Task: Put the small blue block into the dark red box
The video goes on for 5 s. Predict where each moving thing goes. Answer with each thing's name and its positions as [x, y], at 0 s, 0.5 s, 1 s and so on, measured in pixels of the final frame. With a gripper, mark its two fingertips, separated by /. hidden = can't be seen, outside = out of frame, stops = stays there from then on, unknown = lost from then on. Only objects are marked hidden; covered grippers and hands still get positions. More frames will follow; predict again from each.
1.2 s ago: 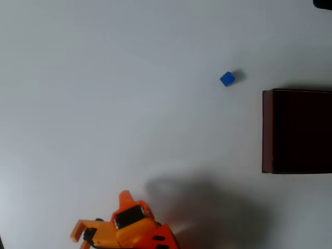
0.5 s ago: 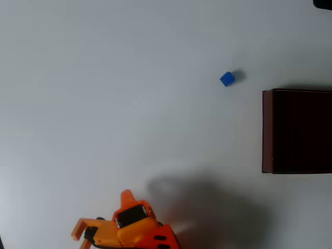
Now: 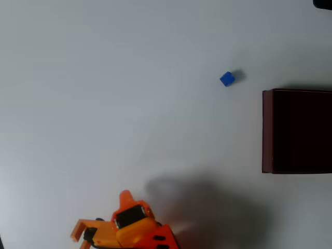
gripper: [128, 195]/[128, 195] [130, 192]/[130, 191] [168, 168]/[176, 157] [193, 121]/[211, 102] [227, 100]/[246, 84] [229, 90]/[246, 75] [226, 88]/[243, 73] [215, 86]/[231, 72] [221, 89]/[237, 75] [219, 89]/[234, 77] [221, 88]/[224, 85]

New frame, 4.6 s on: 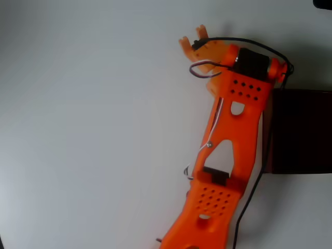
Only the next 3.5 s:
gripper: [219, 89]/[233, 78] [221, 88]/[224, 85] [293, 126]/[296, 124] [302, 147]/[315, 141] [289, 169]/[305, 159] [179, 185]/[179, 185] [124, 198]/[124, 198] [117, 201]/[117, 201]

